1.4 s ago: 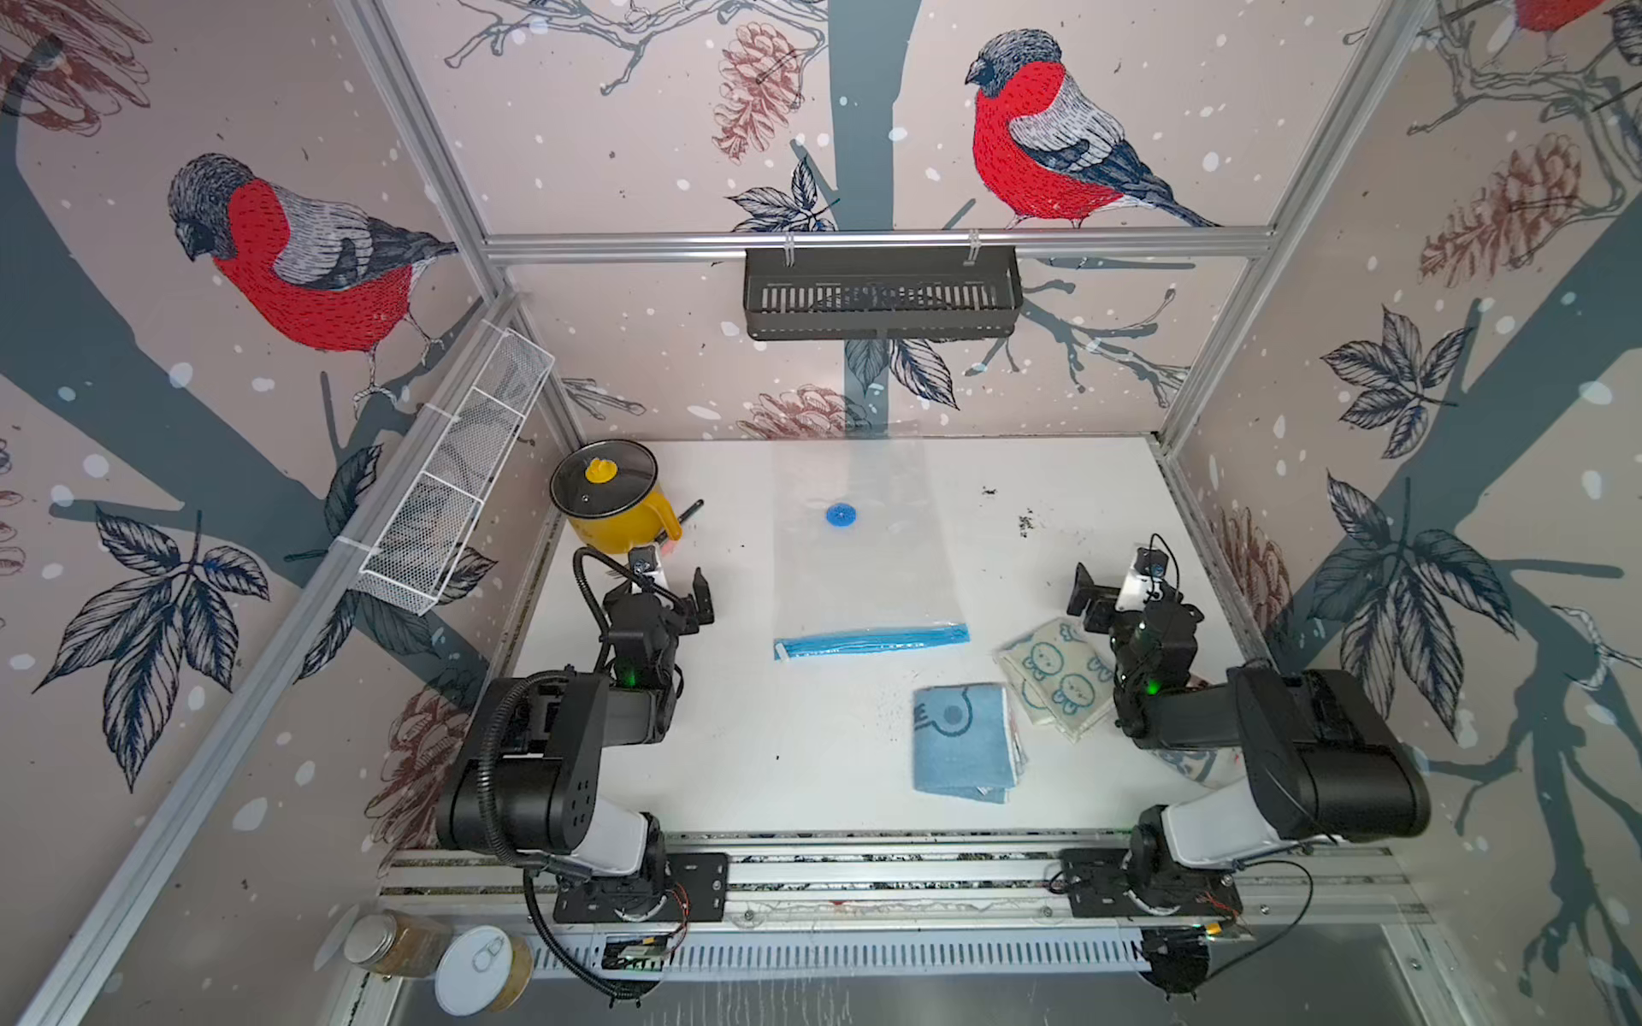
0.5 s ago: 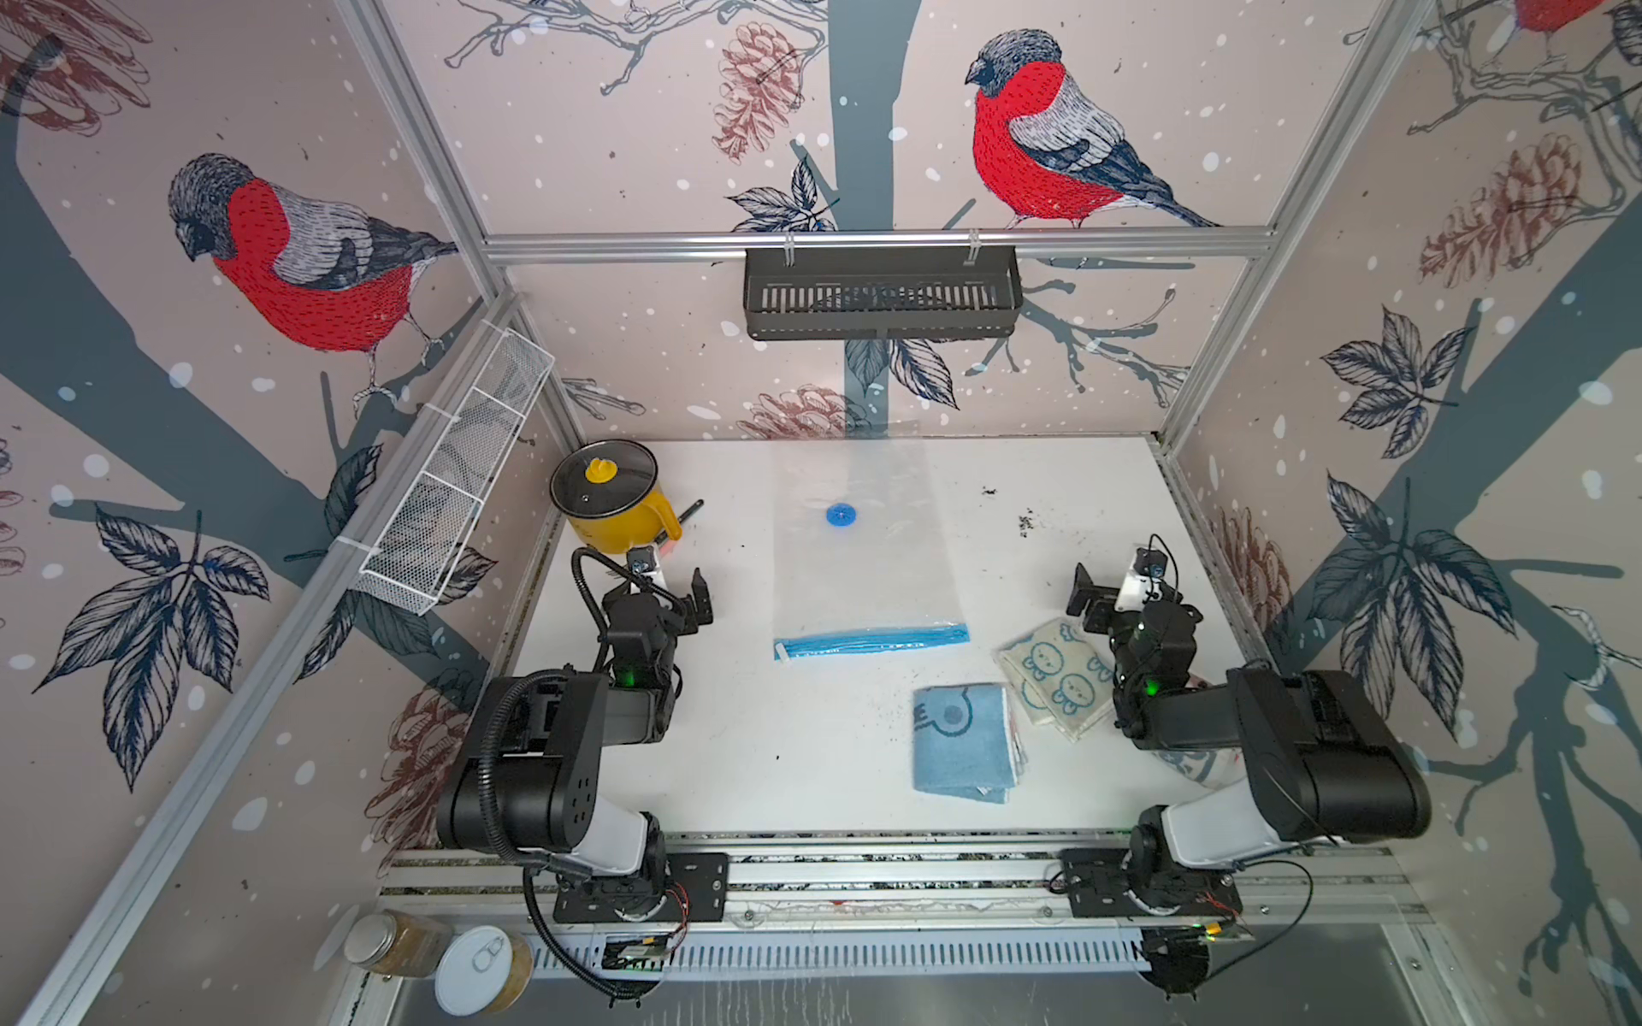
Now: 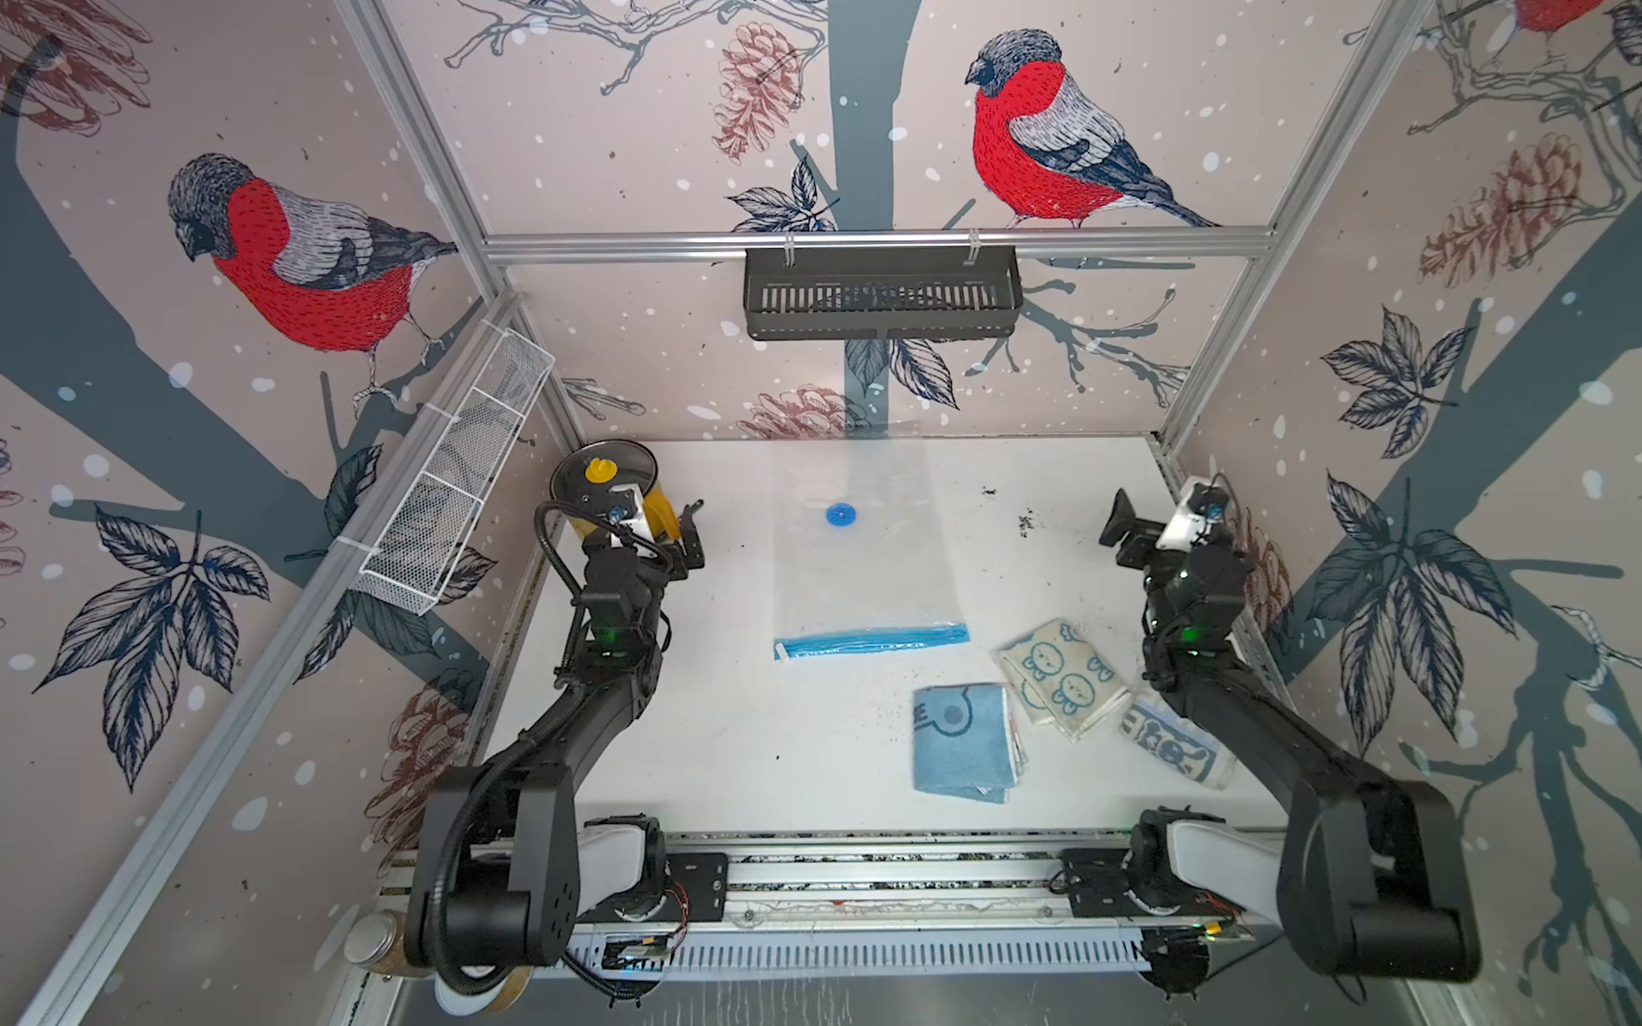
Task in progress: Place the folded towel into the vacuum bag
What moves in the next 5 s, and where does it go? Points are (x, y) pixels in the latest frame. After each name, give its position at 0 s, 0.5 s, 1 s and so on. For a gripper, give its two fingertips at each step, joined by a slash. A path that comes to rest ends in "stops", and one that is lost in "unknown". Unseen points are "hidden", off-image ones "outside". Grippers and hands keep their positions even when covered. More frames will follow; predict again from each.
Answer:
robot's left gripper: (621, 516)/(687, 510) (652, 455)/(702, 440) (788, 480)/(843, 504) (845, 586)/(883, 631) (831, 615)/(859, 653) (843, 608)/(861, 632) (858, 617)/(876, 652) (860, 625)/(875, 656) (857, 616)/(874, 646) (860, 625)/(876, 656) (862, 617)/(873, 635)
robot's right gripper: (1122, 494)/(1191, 508) (1150, 464)/(1180, 490) (999, 461)/(1033, 482) (934, 588)/(975, 601) stops

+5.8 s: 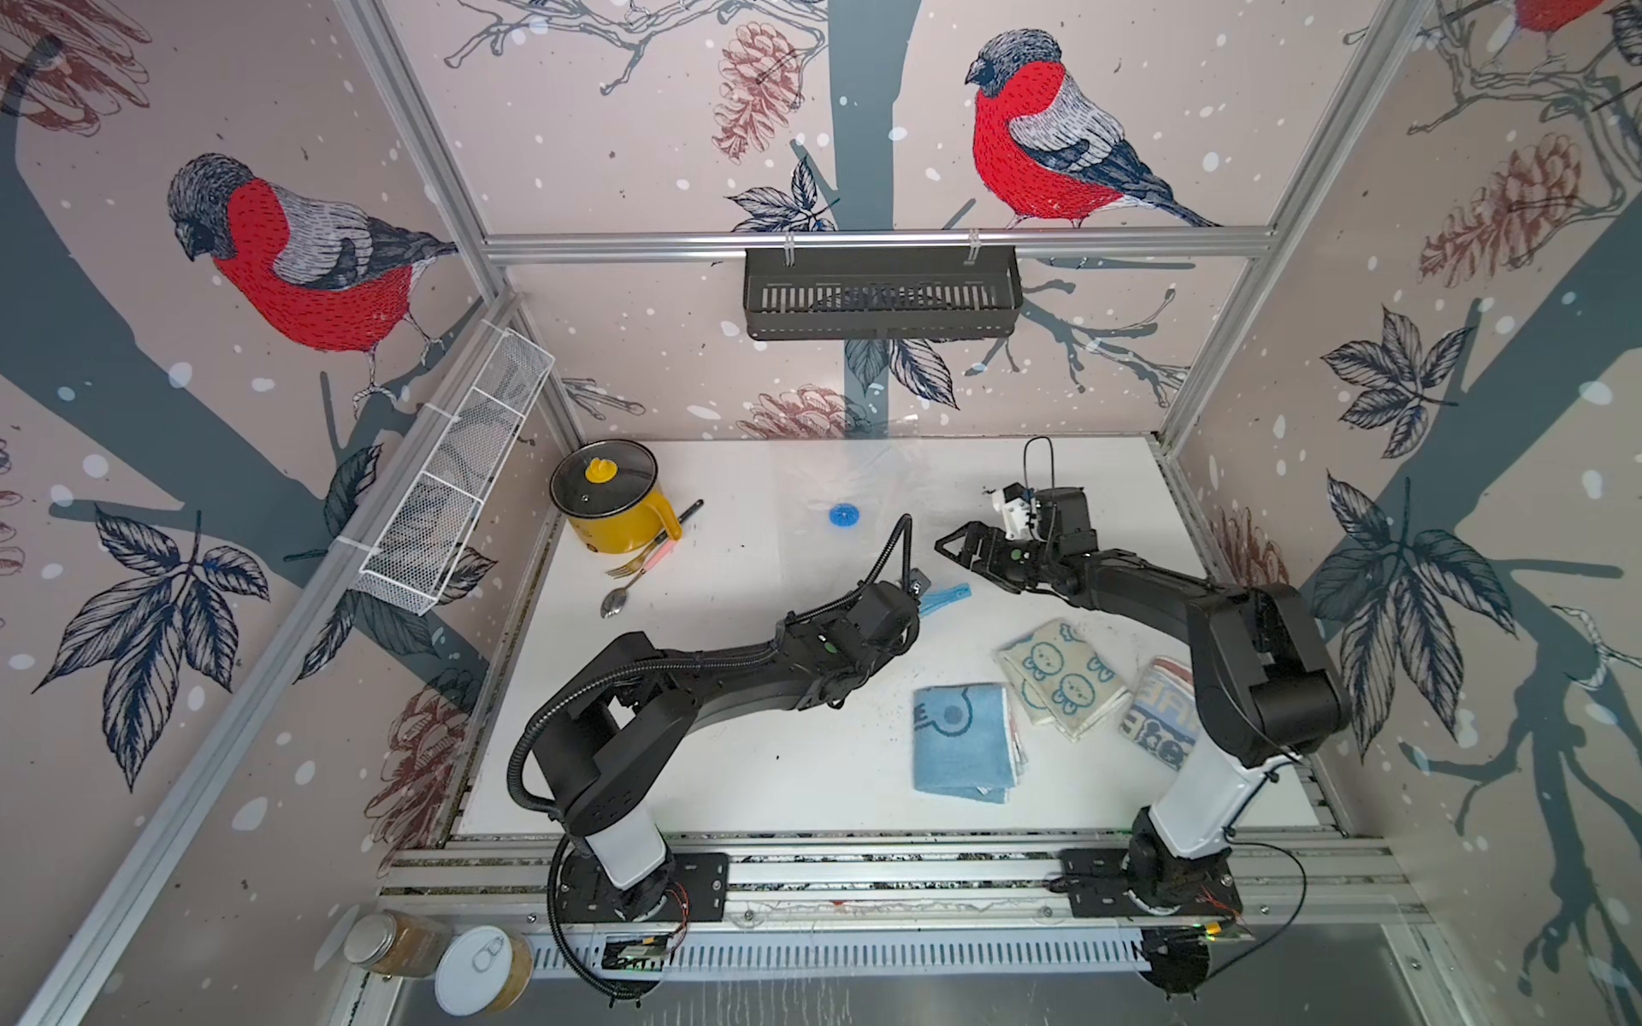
clear vacuum bag with blue zipper: (859, 541) (846, 550) (823, 555) stops
robot's left gripper: (870, 612)/(870, 612) (867, 636)/(867, 636) (880, 636)/(880, 636) (896, 601)/(896, 601) (904, 579)/(904, 579) (904, 584)/(904, 584) (887, 595)/(905, 602) (868, 617)/(893, 628) (862, 613)/(885, 623) (849, 621)/(870, 629) (853, 626)/(854, 626)
robot's right gripper: (936, 545)/(970, 564) (890, 561)/(915, 568) (879, 535)/(914, 545) (983, 524)/(1021, 538) (935, 578)/(963, 581) (922, 569)/(937, 571) (915, 561)/(917, 561) stops

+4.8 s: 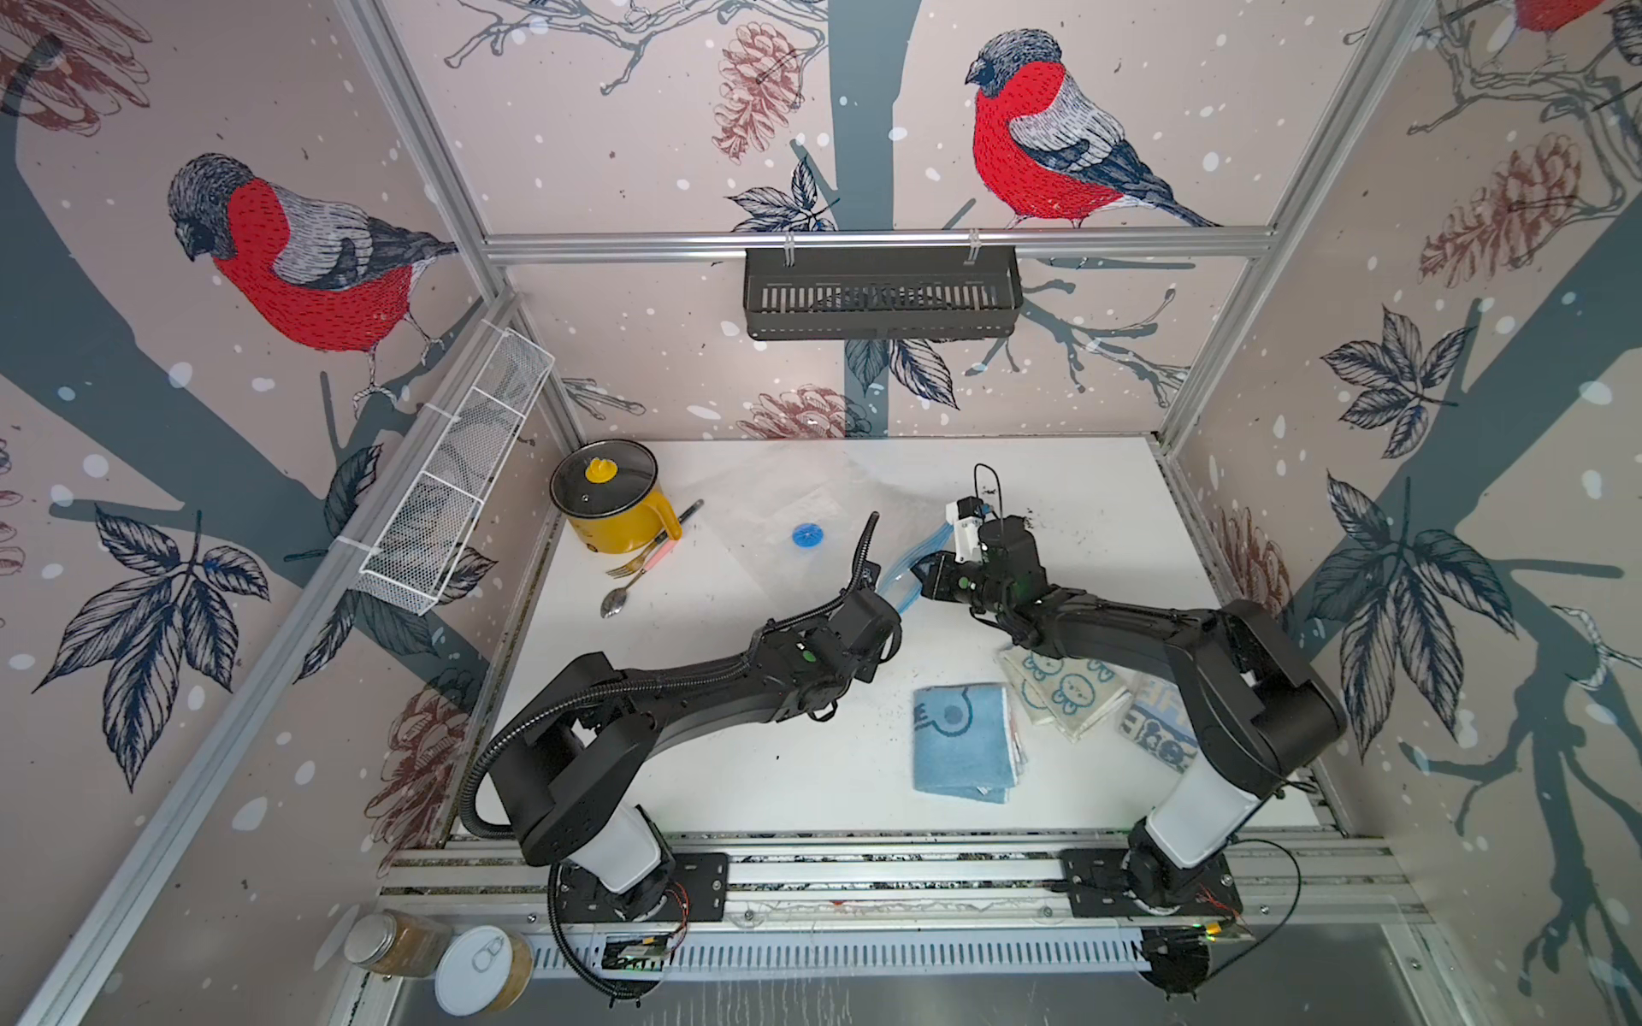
cream towel with blue circles: (1060, 675) (1060, 675) (1060, 675) (1060, 675) (1060, 675) (1045, 664) (1008, 636) (996, 631) (993, 631) (989, 616) (981, 597)
robot's left gripper: (848, 624)/(859, 628) (861, 610)/(861, 610) (838, 595)/(838, 595) (841, 602)/(841, 602) (843, 617)/(844, 618) (841, 618)/(841, 619) (837, 617)/(838, 617) stops
robot's right gripper: (911, 563)/(911, 563) (906, 561)/(911, 562) (899, 568)/(922, 573) (961, 560)/(1006, 575) (1037, 606)/(1091, 639) (1035, 649)/(1092, 679) (968, 606)/(1026, 610) (1003, 585)/(1050, 625) (978, 592)/(1021, 638) (967, 617)/(1017, 654) (955, 602)/(1013, 591)

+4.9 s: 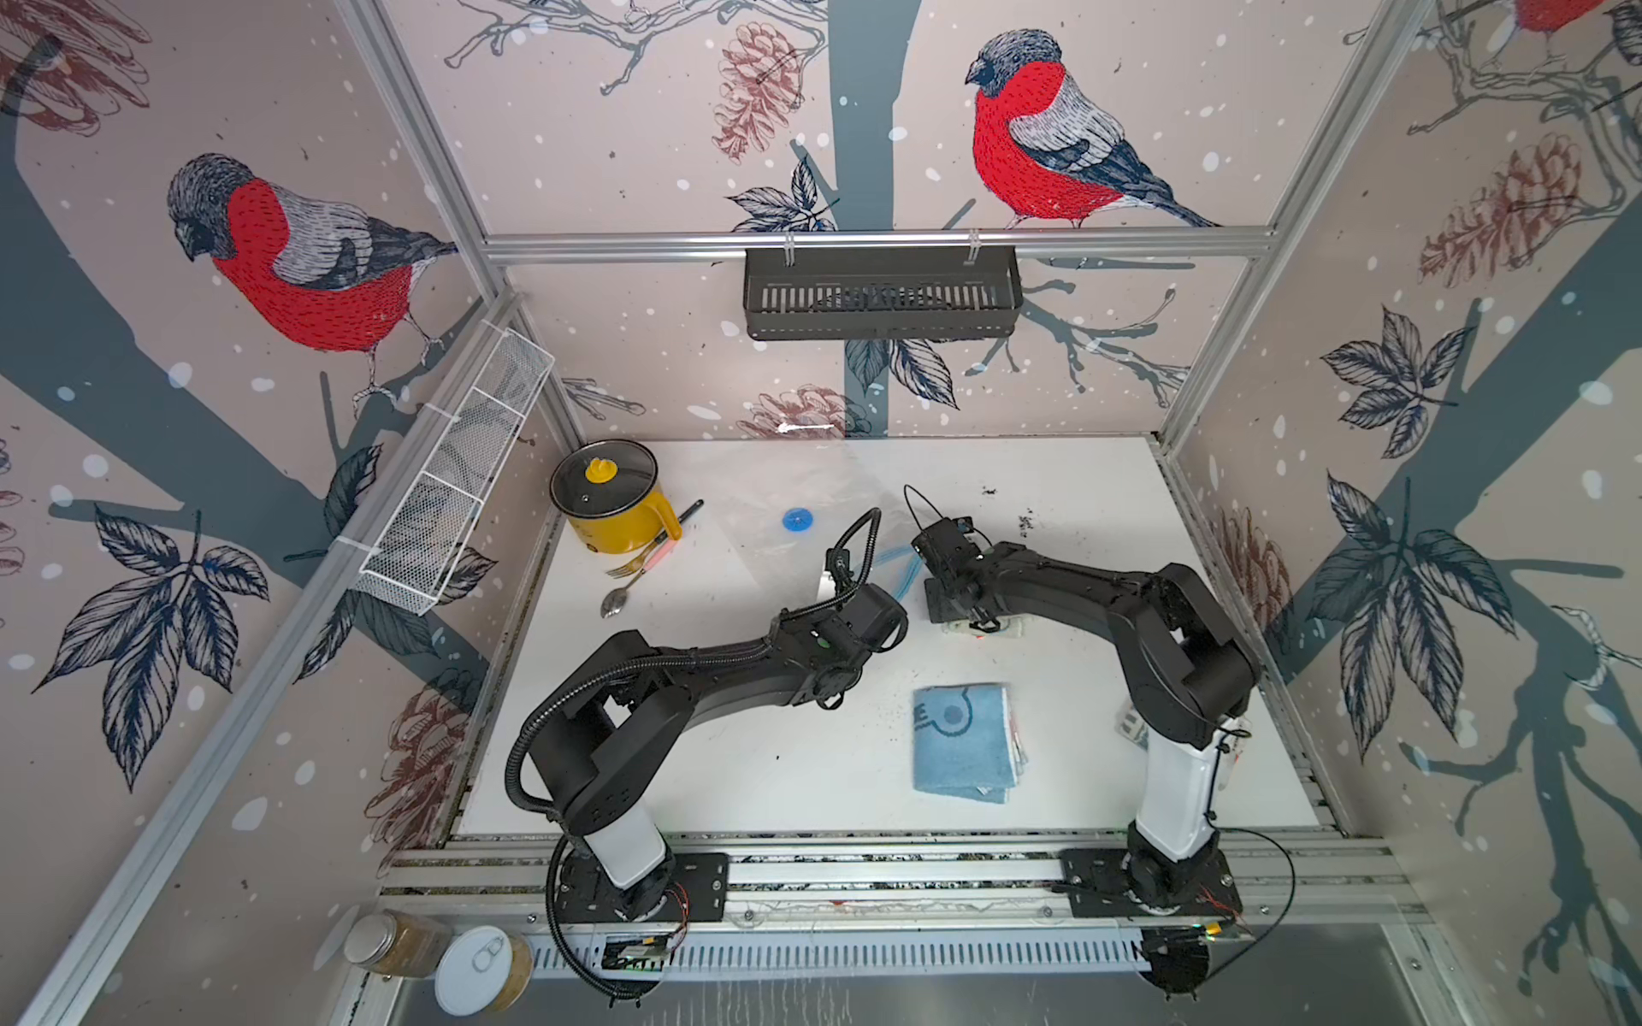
robot's left gripper: (828, 611)/(828, 611) (829, 605)/(830, 605) (833, 607)/(833, 607) (826, 607)/(826, 607) (827, 605)/(827, 605) (830, 596)/(830, 596) (850, 606)/(851, 606) stops
robot's right gripper: (950, 605)/(1008, 597) (988, 536)/(1047, 554) (972, 578)/(1017, 619) (966, 591)/(1007, 630) (956, 610)/(1011, 631) (997, 593)/(1056, 608) (1008, 608)/(1056, 639) (1007, 609)/(1033, 627) (1013, 609)/(1019, 613) (1016, 613)/(1018, 615) (1026, 607)/(1028, 608)

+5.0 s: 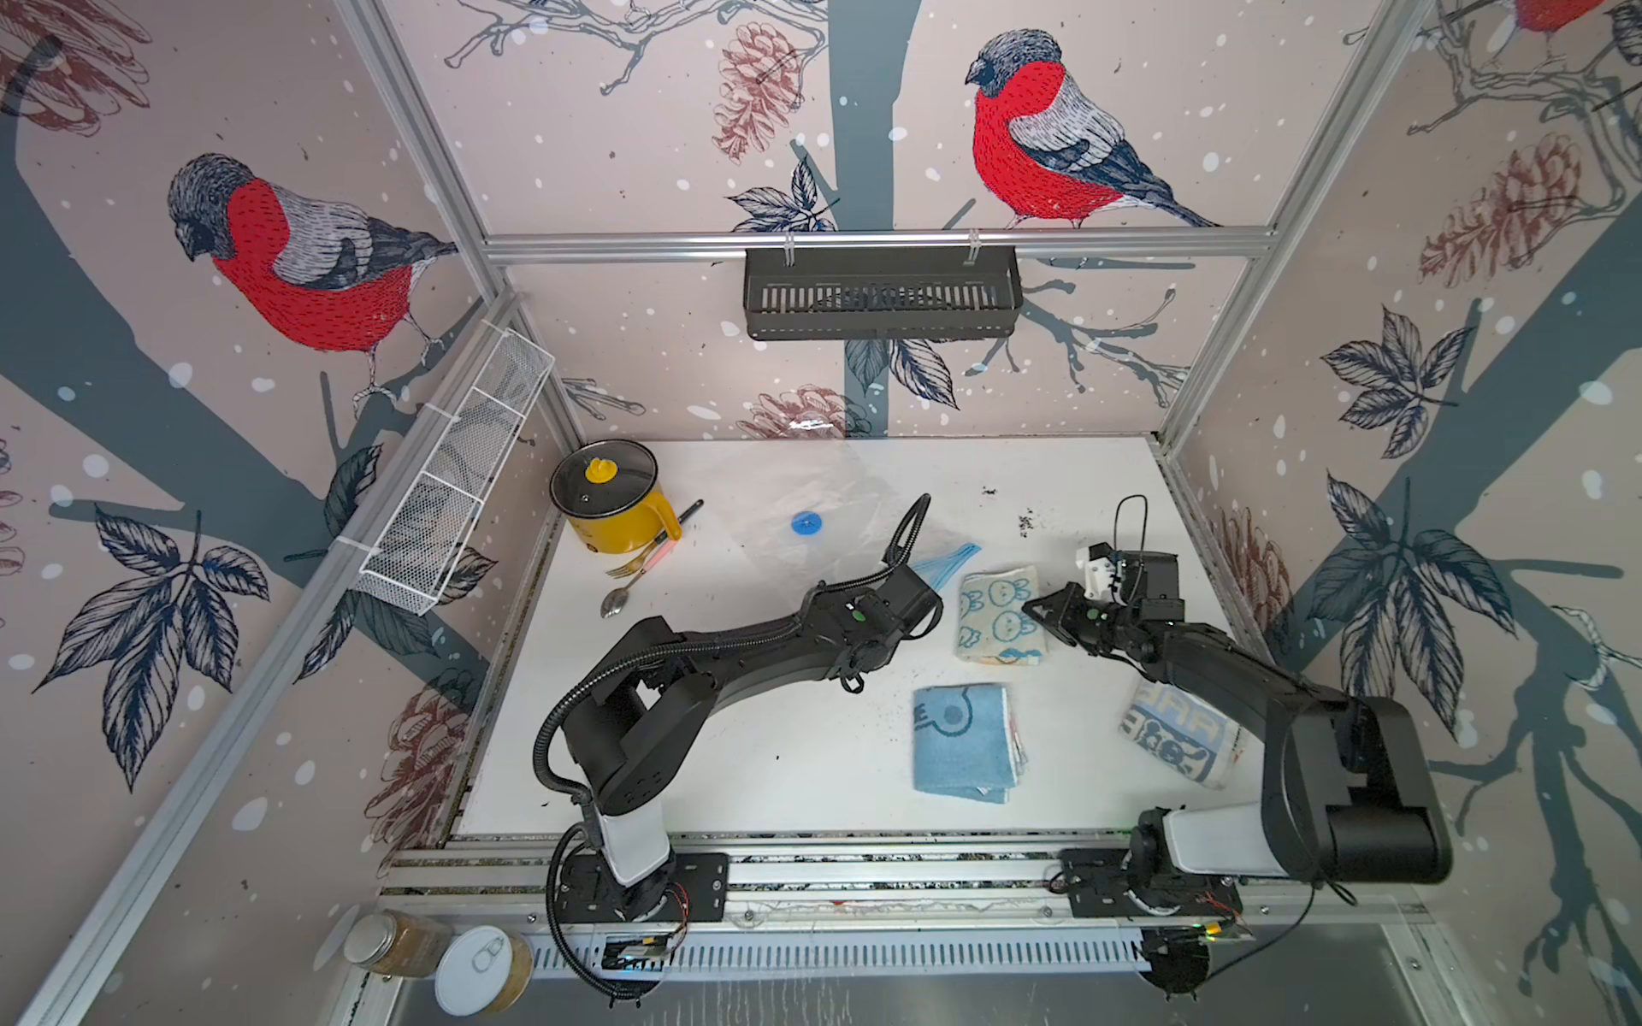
cream towel with blue circles: (1001, 616) (1004, 614) (1012, 608) (1016, 611) (1016, 618) (1011, 613) (1006, 593) (1013, 595) (983, 598) (948, 598) (938, 582)
robot's right gripper: (1026, 607)/(1028, 608) (1032, 590)/(1033, 591) (1037, 608)/(1038, 610) (1042, 595)/(1044, 596) (1039, 611)/(1075, 639) (1014, 621)/(1051, 639) (1017, 606)/(1029, 612) (1022, 594)/(1025, 596) (993, 597)/(996, 599) (947, 606)/(949, 608) (944, 577)/(946, 580)

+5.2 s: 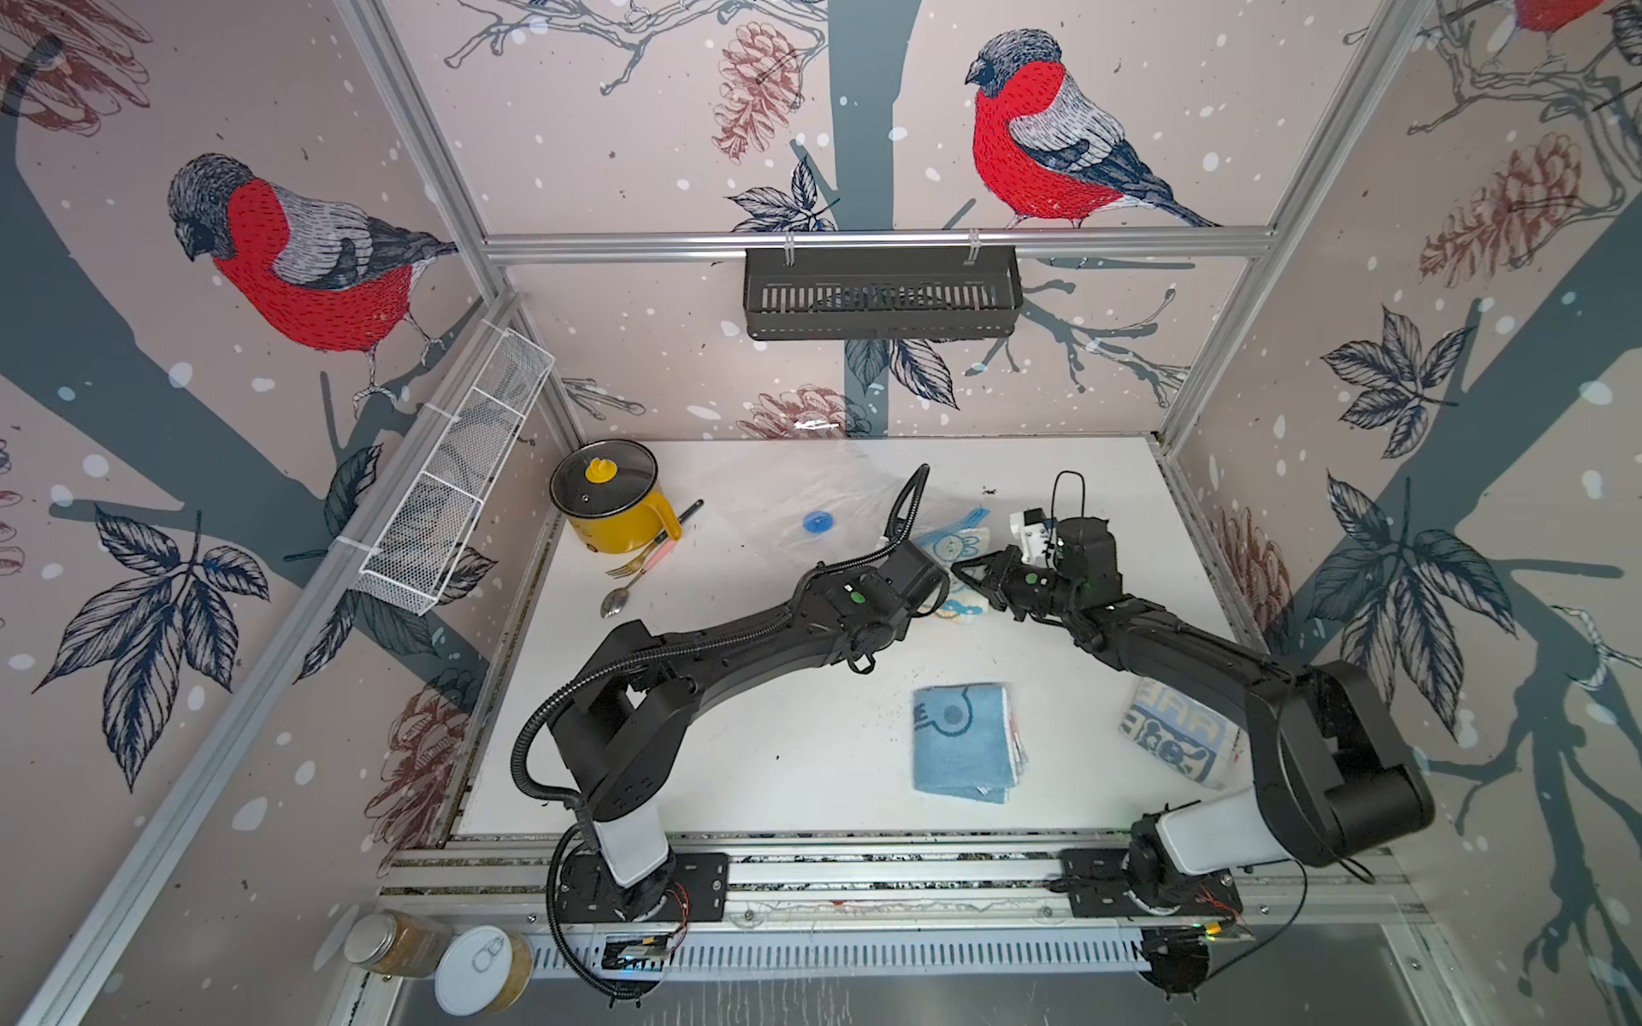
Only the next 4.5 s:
clear vacuum bag with blue zipper: (839, 523) (847, 523) (852, 525) (856, 527) (862, 528) (868, 527) (876, 519) (889, 497) (892, 485) (890, 477)
cream towel with blue circles: (942, 572) (939, 554) (933, 554) (927, 554) (919, 552) (907, 547) (890, 540) (862, 529) (841, 523) (821, 521)
robot's left gripper: (875, 590)/(875, 590) (888, 588)/(889, 588) (903, 585)/(903, 585) (904, 582)/(905, 583) (911, 571)/(911, 571) (913, 569)/(913, 569) (893, 537)/(893, 537) (885, 487)/(885, 487) (866, 454)/(866, 454) (850, 433)/(851, 433)
robot's right gripper: (954, 568)/(956, 570) (956, 552)/(957, 555) (939, 546)/(942, 551) (956, 531)/(979, 557) (984, 580)/(1008, 599) (959, 578)/(971, 586) (953, 504)/(954, 505) (948, 441)/(949, 441) (942, 414)/(943, 414) (929, 397)/(930, 397)

